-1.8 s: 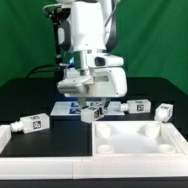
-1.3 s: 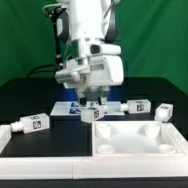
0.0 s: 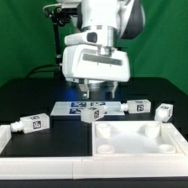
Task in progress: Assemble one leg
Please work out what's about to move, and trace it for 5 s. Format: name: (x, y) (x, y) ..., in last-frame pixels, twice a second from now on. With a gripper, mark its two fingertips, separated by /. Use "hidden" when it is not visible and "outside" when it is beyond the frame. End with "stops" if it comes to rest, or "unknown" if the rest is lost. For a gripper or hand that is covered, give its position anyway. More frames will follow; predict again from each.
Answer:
white table leg with tags: (94, 114) (94, 114) (94, 114) (94, 114) (94, 114) (94, 114) (94, 114) (94, 114) (96, 111) (102, 104) (108, 98)
gripper: (90, 99)/(108, 99) (87, 98)/(112, 99) (83, 101)/(110, 101) (80, 101)/(105, 102) (78, 102)/(101, 104) (76, 102)/(96, 105) (74, 107)/(93, 111) (81, 111)/(100, 115) (86, 112)/(94, 114) (99, 93)/(110, 92) (94, 98)/(106, 97)

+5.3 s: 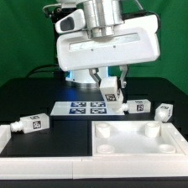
white table leg with tags: (112, 94) (114, 97) (139, 96) (157, 101) (169, 109) (173, 120) (168, 127) (169, 130) stops
gripper: (104, 89)/(117, 88) (109, 90)/(123, 89) (127, 86)/(142, 85) (156, 94)/(172, 93) (159, 98)/(175, 97) (164, 113)/(180, 112) (160, 118)/(176, 118) (160, 122)/(176, 121) (158, 121)/(182, 120) (153, 117)/outside (153, 119)/(184, 118)

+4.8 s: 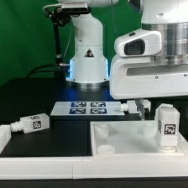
gripper: (150, 119)/(186, 117) (159, 118)/(177, 118) (163, 117)/(178, 121) (167, 117)/(174, 122) (160, 118)/outside (154, 120)/outside (161, 123)/outside (166, 122)/(181, 126) (168, 122)/(175, 128) (159, 122)/outside (155, 124)/outside

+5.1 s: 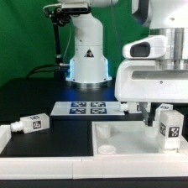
white table leg with tags: (170, 131) (171, 131) (170, 132) (170, 132) (170, 132) (170, 132) (164, 132) (167, 132) (170, 133) stops
gripper: (154, 125)/outside (163, 126)/(181, 127) (163, 125)/(176, 129) (164, 124)/(172, 130) (152, 123)/(184, 130) (146, 126)/(184, 128) (151, 127)/(174, 129) (161, 127)/(176, 130) (171, 127)/(176, 132) (163, 128)/outside (157, 129)/outside

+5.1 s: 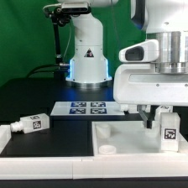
gripper: (154, 129)/outside (160, 129)/(185, 131) (162, 129)/(176, 133) (164, 127)/(169, 132) (157, 125)/(182, 134) (153, 128)/outside (156, 130)/(186, 133) (164, 129)/(179, 133) (169, 130)/(176, 136) (172, 130)/(173, 136) (172, 129)/(172, 138)

